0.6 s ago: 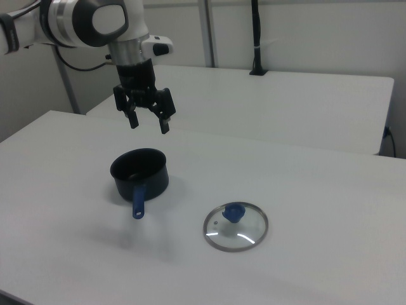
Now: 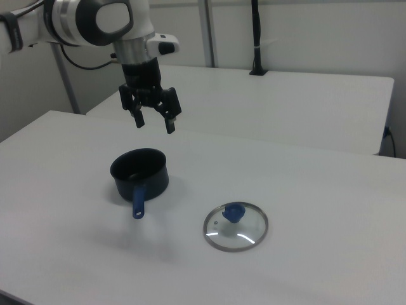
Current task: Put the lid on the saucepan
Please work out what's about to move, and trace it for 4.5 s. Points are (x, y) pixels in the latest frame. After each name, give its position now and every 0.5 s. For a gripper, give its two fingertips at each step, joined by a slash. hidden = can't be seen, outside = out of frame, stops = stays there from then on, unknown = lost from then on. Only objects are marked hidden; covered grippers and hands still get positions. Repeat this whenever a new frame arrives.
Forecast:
glass lid with blue knob: (236, 226) (236, 226) (236, 226) (236, 226) (236, 226) (209, 193) (182, 163) (167, 162) (152, 161) (138, 161)
robot gripper: (140, 126)/(171, 132) (181, 159)/(213, 165) (217, 188)/(249, 194) (220, 200)/(247, 205) (223, 212)/(246, 216) (197, 181)/(218, 184) (172, 151)/(191, 154) (155, 151)/(177, 152) (139, 150)/(162, 150) (124, 150)/(149, 148)

